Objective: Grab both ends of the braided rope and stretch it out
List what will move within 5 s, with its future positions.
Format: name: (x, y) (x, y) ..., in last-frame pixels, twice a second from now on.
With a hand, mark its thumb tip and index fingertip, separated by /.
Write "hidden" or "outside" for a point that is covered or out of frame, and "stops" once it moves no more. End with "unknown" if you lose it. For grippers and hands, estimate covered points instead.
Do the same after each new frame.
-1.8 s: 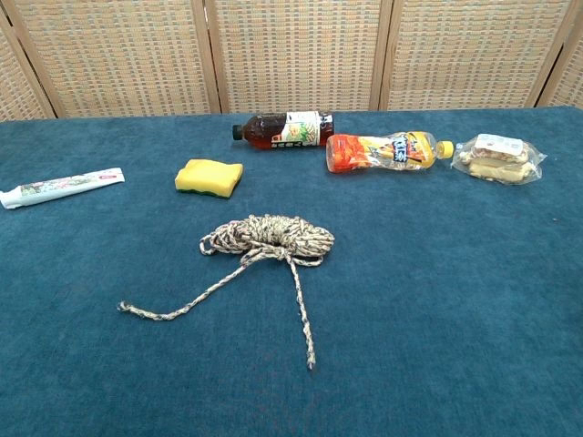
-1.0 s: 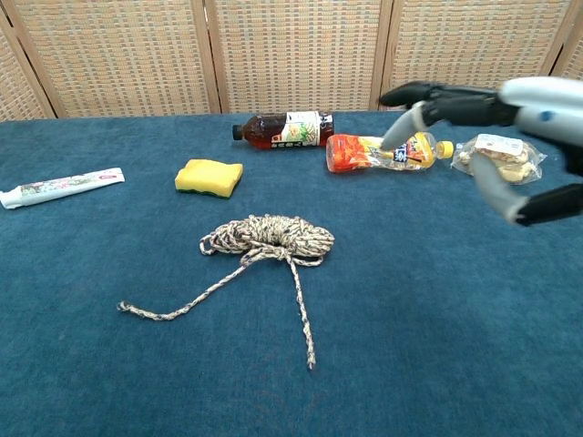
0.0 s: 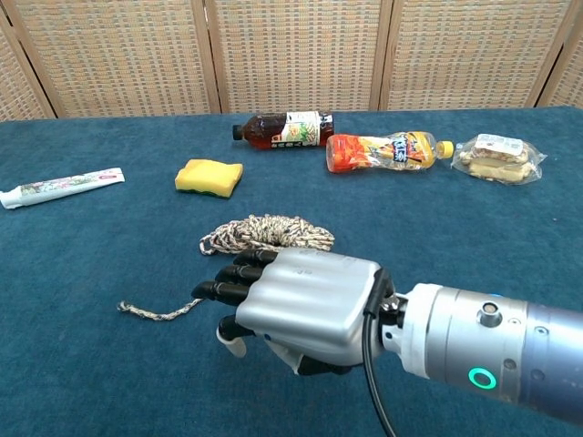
right robot hand: (267, 341)/(241, 356) (287, 346)/(269, 355) (326, 351)/(318, 354) (366, 321)/(360, 324) (389, 287)/(383, 290) (402, 262)/(392, 251) (443, 251)/(431, 232) (445, 253)/(435, 235) (416, 263)/(410, 248) (400, 273)/(396, 261) (389, 270)/(388, 263)

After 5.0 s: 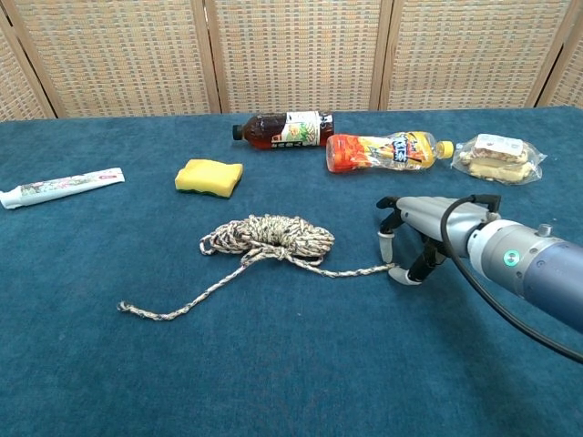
braided rope bundle: (267, 245) (267, 245) (267, 245) (267, 245) (267, 245) (267, 245) (267, 245) (267, 245) (266, 244) (262, 233) (259, 222)
left robot hand: outside outside outside outside (73, 307)/(102, 263) (113, 310)/(133, 283) (133, 318)/(146, 300) (140, 319)/(146, 310) (138, 315)/(139, 309) (75, 248)/(75, 242) (18, 193)/(17, 188)
right robot hand: (389, 270)/(388, 263) (386, 276)/(387, 270) (382, 276)/(383, 270) (382, 274)/(382, 269) (382, 274)/(383, 269) (380, 276)/(381, 270) (378, 276)/(379, 270) (379, 276)/(380, 269) (380, 275)/(381, 269) (406, 246)/(407, 239) (456, 219)/(457, 212)

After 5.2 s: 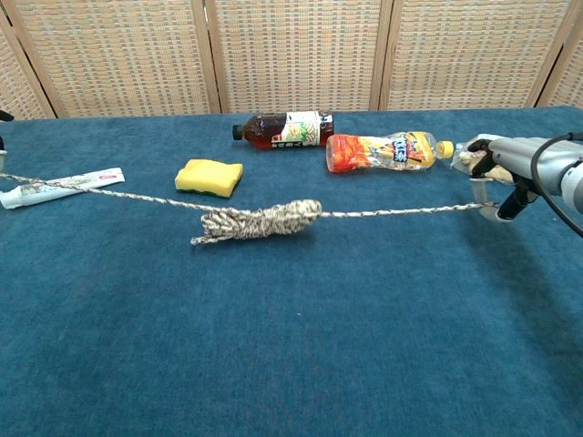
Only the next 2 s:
right robot hand: (480, 210)/(481, 203) (496, 210)/(498, 202) (498, 218)/(482, 174) (505, 197)/(480, 107) outside

